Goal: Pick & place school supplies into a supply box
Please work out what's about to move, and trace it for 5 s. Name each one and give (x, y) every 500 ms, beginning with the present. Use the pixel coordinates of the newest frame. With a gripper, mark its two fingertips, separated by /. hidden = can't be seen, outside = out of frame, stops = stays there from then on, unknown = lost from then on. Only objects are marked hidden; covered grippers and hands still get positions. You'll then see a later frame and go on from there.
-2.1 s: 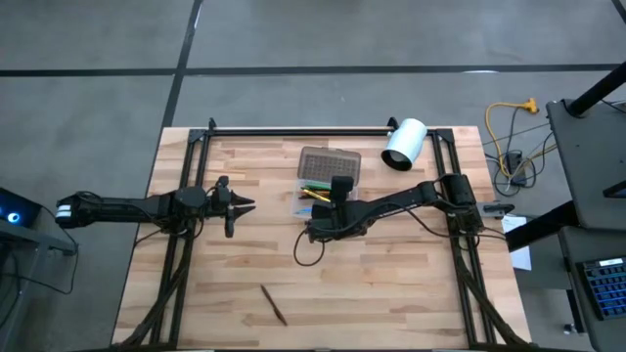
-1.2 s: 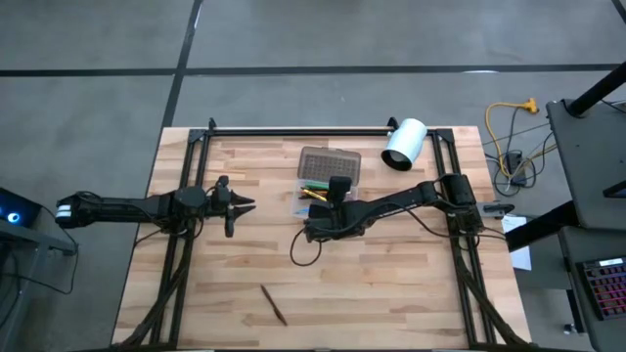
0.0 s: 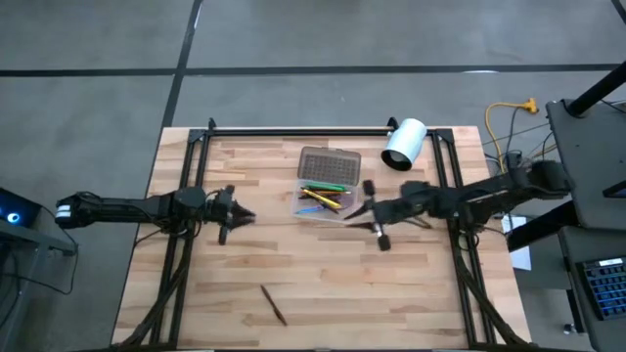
robot's left gripper: (255, 215)/(255, 218) (252, 245)/(249, 249) (281, 278)/(278, 281) (290, 298)/(286, 301) (291, 295)/(287, 298) (290, 289)/(287, 293) (284, 287)/(281, 291) (284, 283)/(281, 287) (288, 286)/(286, 290) (291, 292)/(289, 296) (285, 301)/(283, 305)
robot's right gripper: (343, 228)/(342, 223) (372, 213)/(371, 208) (373, 213)/(372, 208) (377, 211)/(377, 206) (387, 206)/(387, 201) (381, 211)/(381, 206) stops

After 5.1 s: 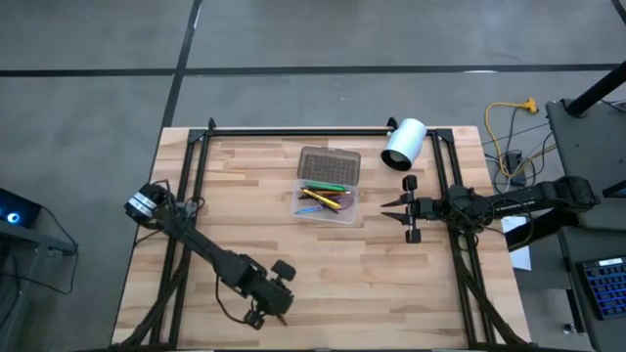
robot's left gripper: (286, 303)/(283, 307) (277, 308)/(274, 312) (271, 302)/(268, 305) (267, 297)/(264, 300) (267, 293)/(263, 297) (267, 287)/(261, 293) (268, 288)/(262, 293) stops

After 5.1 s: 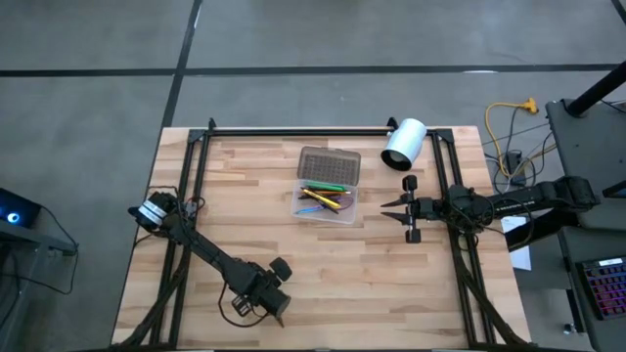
dark brown pen: (272, 306) (272, 306) (271, 307) (271, 307) (273, 307) (279, 306) (284, 304) (292, 299) (303, 279) (312, 255) (315, 234)
robot's left gripper: (273, 289)/(267, 294) (273, 291)/(268, 297) (272, 289)/(267, 295) (273, 289)/(267, 295) (270, 292)/(269, 293) (270, 292)/(270, 293) (277, 294)/(277, 294) (286, 289)/(286, 289) (297, 267)/(297, 267) (304, 245)/(304, 245) (306, 226)/(306, 226)

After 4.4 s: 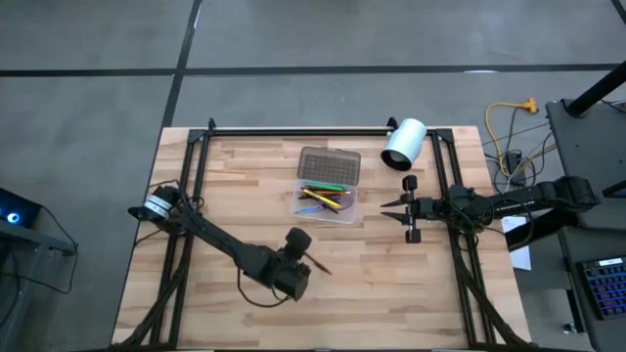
dark brown pen: (311, 259) (315, 238) (316, 222) (317, 211) (319, 201) (321, 196) (323, 193) stops
robot's left gripper: (303, 249)/(303, 249) (306, 229)/(306, 229) (306, 215)/(306, 215) (306, 204)/(306, 204) (305, 192)/(305, 193) (315, 189)/(315, 189) (317, 187)/(317, 187) (317, 186)/(317, 188) (317, 187)/(317, 189) (323, 193)/(322, 196) (324, 197)/(324, 200)

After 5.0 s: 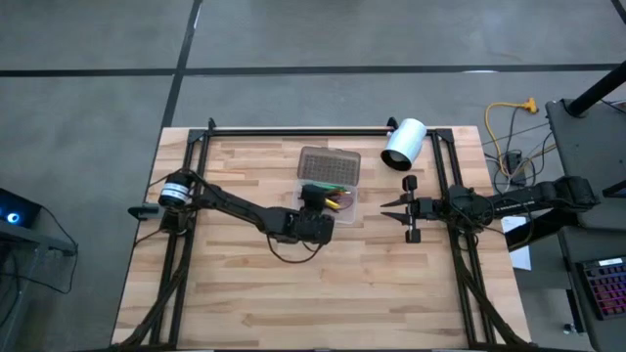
robot's left gripper: (324, 197)/(324, 200) (327, 197)/(327, 200) (326, 202)/(326, 204) (333, 218)/(333, 221) (324, 214)/(324, 217) (294, 202)/(294, 205) (273, 193)/(273, 196) (268, 195)/(268, 198) (258, 193)/(258, 196) (245, 192)/(246, 195) (241, 191)/(241, 194)

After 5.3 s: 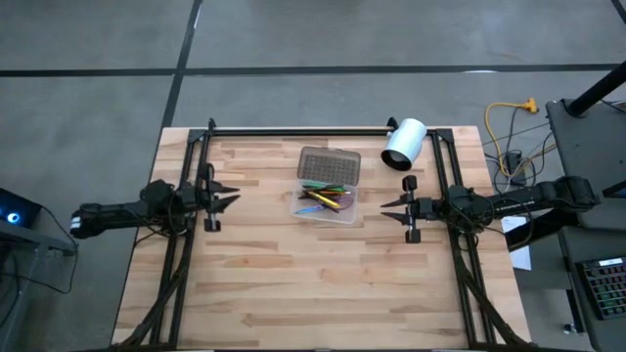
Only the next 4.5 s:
robot's left gripper: (240, 191)/(240, 194) (244, 193)/(244, 196) (247, 197)/(247, 200) (248, 198)/(248, 201) (250, 200)/(250, 203) stops
robot's right gripper: (380, 212)/(380, 207) (380, 212)/(380, 207) (380, 212)/(380, 207) (380, 212)/(380, 207) (380, 212)/(380, 207) (380, 212)/(380, 207) (388, 208)/(387, 202) (413, 196)/(413, 191) (399, 204)/(399, 199) (396, 211)/(396, 206)

